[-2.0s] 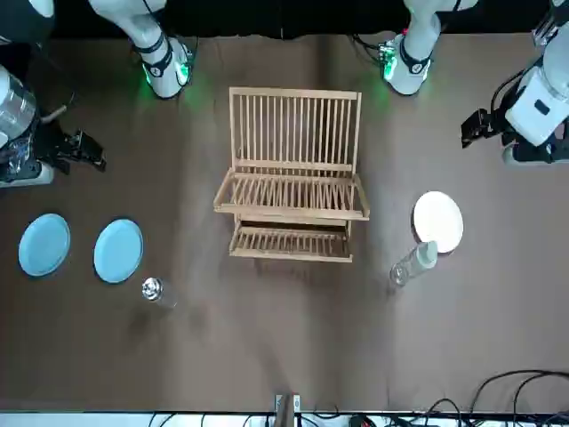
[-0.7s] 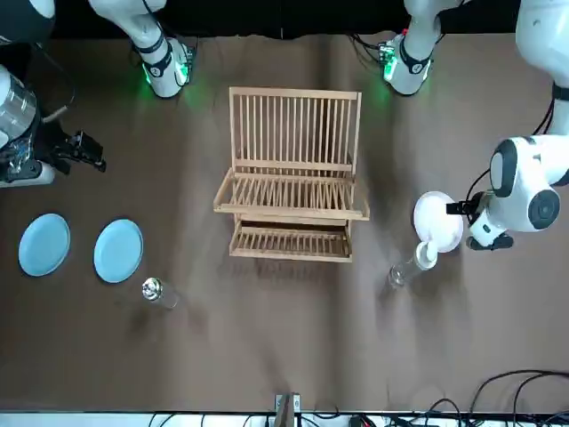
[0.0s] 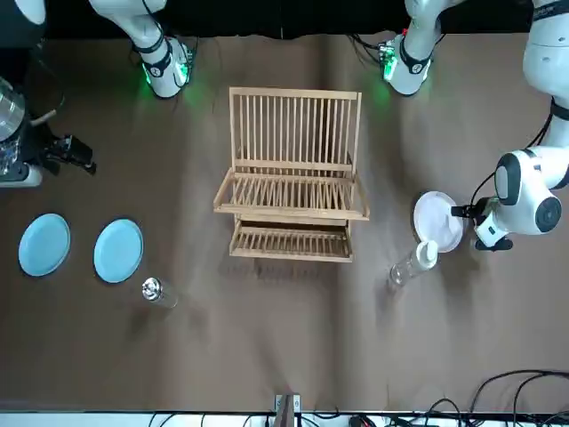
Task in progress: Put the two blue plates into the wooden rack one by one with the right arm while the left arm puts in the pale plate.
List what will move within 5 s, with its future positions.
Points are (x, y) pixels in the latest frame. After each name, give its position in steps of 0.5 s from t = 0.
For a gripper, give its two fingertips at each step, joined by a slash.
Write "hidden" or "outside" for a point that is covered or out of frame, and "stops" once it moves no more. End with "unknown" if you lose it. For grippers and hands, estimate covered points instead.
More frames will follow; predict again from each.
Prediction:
pale pink plate: (438, 222) (438, 217) (438, 212) (432, 179) (394, 133) (358, 113) (335, 130) (323, 141) stops
blue plate: (118, 251) (118, 251) (118, 251) (118, 251) (119, 252) (120, 252) (121, 222) (128, 159) (164, 122) (222, 121) (250, 125)
left gripper: (95, 166)/(93, 173) (96, 200)/(94, 205) (97, 234)/(96, 237) (100, 248)/(99, 251) (100, 249)/(99, 253) (101, 245)/(100, 250) (98, 218)/(99, 224) (101, 162)/(102, 170) (137, 127)/(139, 139) (197, 122)/(202, 137) (225, 123)/(231, 139)
right gripper: (451, 210)/(453, 214) (454, 208)/(456, 213) (457, 206)/(459, 211) (456, 175)/(456, 182) (420, 129)/(417, 143) (384, 109)/(380, 127) (359, 117)/(354, 137) (356, 137)/(356, 157) (380, 159)/(385, 176) (418, 179)/(424, 190) (431, 186)/(437, 195)

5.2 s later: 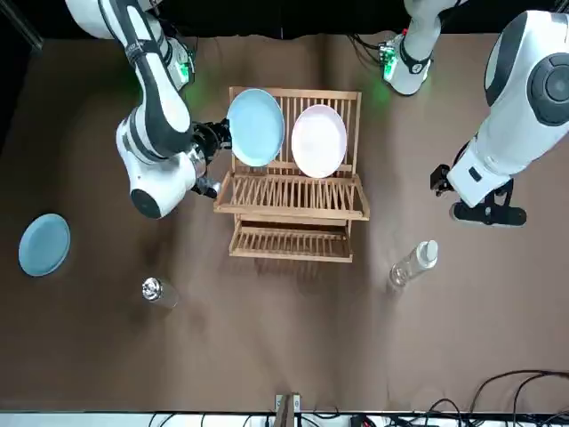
blue plate: (255, 127) (260, 141) stops
blue plate: (44, 245) (44, 245) (44, 245) (44, 245) (44, 245) (44, 245) (46, 243) (48, 240) (51, 238) (63, 236) (80, 223)
left gripper: (229, 125)/(236, 141) (233, 128)/(236, 147) (197, 144)/(194, 163) (107, 199)/(105, 206) (42, 224)/(40, 227) (33, 220)/(31, 224) (34, 220)/(32, 225) (36, 222)/(34, 228) (38, 225)/(36, 231) (47, 227)/(46, 233) (60, 220)/(60, 224)
right gripper: (431, 187)/(437, 196) (433, 184)/(439, 193) (468, 149)/(470, 157) (466, 147)/(469, 155) (467, 148)/(469, 156) (465, 148)/(467, 155) (464, 149)/(466, 156) (463, 150)/(465, 158) (461, 151)/(464, 159) (460, 153)/(462, 160) (458, 155)/(461, 163)

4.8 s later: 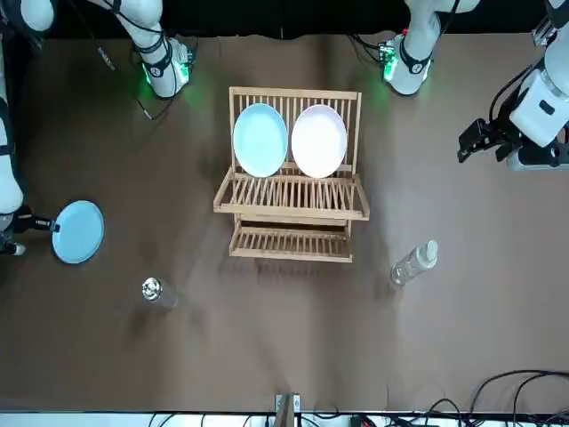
blue plate: (78, 232) (82, 210) (99, 156) (127, 109) (191, 104) (243, 119) (257, 128) (260, 133) (260, 140) stops
left gripper: (60, 227)/(59, 230) (61, 211)/(61, 215) (77, 160)/(77, 166) (103, 113)/(103, 124) (165, 101)/(169, 119) (218, 111)/(222, 129) (233, 119)/(236, 137) (237, 123)/(239, 143) (238, 127)/(237, 147) (192, 150)/(187, 165) (143, 168)/(141, 175)

